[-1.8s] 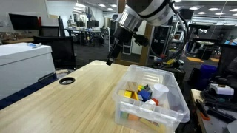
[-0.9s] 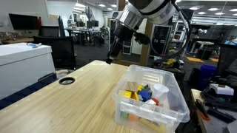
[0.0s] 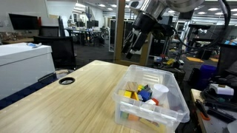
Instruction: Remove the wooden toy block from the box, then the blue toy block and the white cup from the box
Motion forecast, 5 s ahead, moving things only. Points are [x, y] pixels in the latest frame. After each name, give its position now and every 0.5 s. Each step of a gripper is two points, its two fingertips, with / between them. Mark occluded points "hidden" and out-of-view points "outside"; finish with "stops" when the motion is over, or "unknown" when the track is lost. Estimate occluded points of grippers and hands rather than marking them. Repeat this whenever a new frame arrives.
wooden toy block: [132, 88] [132, 88] [132, 88] [132, 88] [132, 88] [132, 88] [131, 90] [127, 89] [131, 75] [136, 60] [145, 44]
white cup: [160, 93] [160, 93] [160, 93] [160, 93] [160, 93] [160, 93] [158, 92] [155, 91] stops
clear plastic box of toys: [150, 100] [150, 100] [150, 100] [150, 100] [150, 100] [150, 100] [147, 99] [143, 98] stops
black robot gripper: [123, 52]/[128, 58] [133, 58]/[141, 65] [142, 57]/[146, 63] [142, 65]/[145, 71] [137, 72]/[139, 78] [133, 79]/[134, 86] [132, 87]/[133, 96] [128, 88]/[128, 95] [132, 74]/[131, 81] [136, 59]/[136, 65] [144, 42]/[142, 45]

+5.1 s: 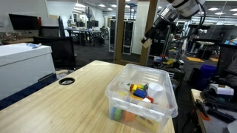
wooden toy block: [147, 42] [148, 56] [139, 75] [134, 79] [134, 79] [134, 79] [134, 79] [134, 79] [134, 79] hidden hidden
clear plastic box of toys: [142, 98] [142, 98] [142, 98] [142, 99] [142, 99] [142, 99] [142, 99] [142, 99] [141, 99] [138, 98] [136, 97]
black robot gripper: [145, 40]/[143, 42] [146, 54]/[144, 55] [139, 71]/[137, 73] [139, 71]/[137, 73] [143, 59]/[141, 61] [140, 51]/[139, 54] [136, 65]/[137, 70] [137, 75]/[142, 83] [133, 86]/[138, 95] [127, 93]/[132, 100] [124, 95]/[128, 100]

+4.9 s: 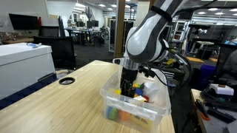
blue toy block: hidden hidden [131, 78] [133, 67] [149, 57] [159, 56] [155, 70] [154, 80] stops
black robot gripper: [123, 98]/[128, 103] [125, 88]/[129, 93] [127, 79]/[129, 83] [129, 66]/[132, 69] [146, 56]/[147, 58] [157, 54]/[157, 56] [152, 64]/[154, 66] [149, 62]/[154, 64] [148, 55]/[152, 59] [144, 64]/[148, 71] [142, 72]/[150, 81]

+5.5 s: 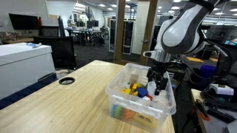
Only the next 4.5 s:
white cup: [154, 91] [152, 88] [148, 70] [148, 55] [156, 59] [159, 79] stops
black robot gripper: [150, 83]/[157, 95] [149, 81]/[153, 90] [147, 64]/[149, 72] [148, 50]/[149, 56] [154, 43]/[156, 47] [156, 43]/[160, 46] stops

